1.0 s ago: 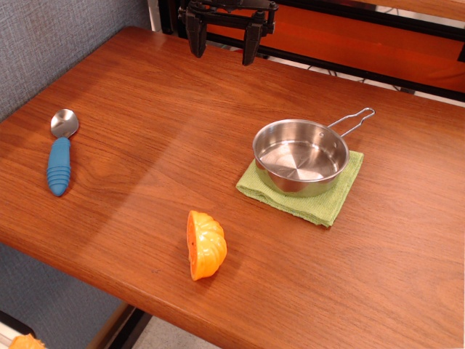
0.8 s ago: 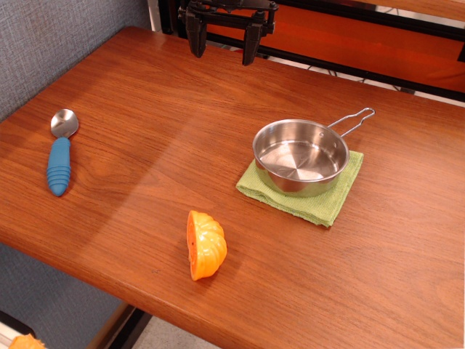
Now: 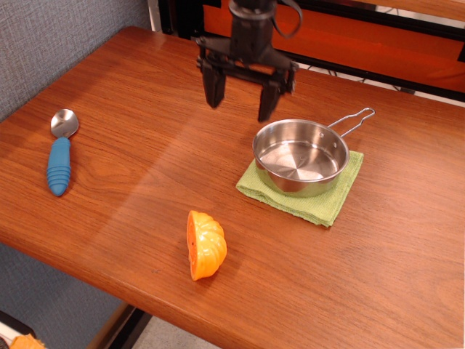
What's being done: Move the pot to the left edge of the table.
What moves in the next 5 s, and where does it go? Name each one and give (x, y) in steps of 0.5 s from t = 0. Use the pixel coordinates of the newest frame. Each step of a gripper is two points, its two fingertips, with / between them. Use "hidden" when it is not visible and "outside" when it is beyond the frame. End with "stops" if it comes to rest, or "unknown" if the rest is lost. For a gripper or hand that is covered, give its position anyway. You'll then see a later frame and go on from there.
silver pot with wire handle: (302, 156) (302, 156) (302, 156) (302, 157) (288, 147) (254, 121) (219, 94) (170, 98) (155, 109) (150, 115) (147, 118)
black robot gripper: (214, 107)/(262, 121) (229, 121)/(276, 138) (232, 145)/(278, 163) (240, 158)/(270, 170) (233, 151)/(248, 154) (201, 127)/(214, 128) (169, 103)/(180, 101) (122, 109)/(134, 106) (111, 124)/(123, 120) (94, 121)/(121, 119) (115, 118)/(155, 120)

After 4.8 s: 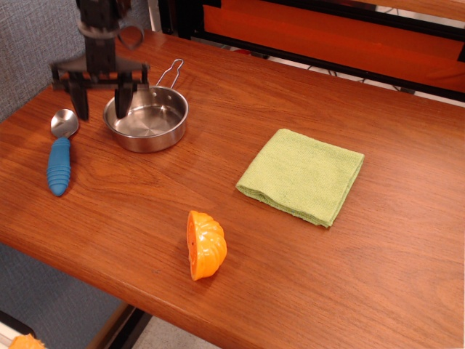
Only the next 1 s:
black robot gripper: (84, 119)/(121, 118) (163, 115)/(207, 123) (242, 111)/(294, 127)

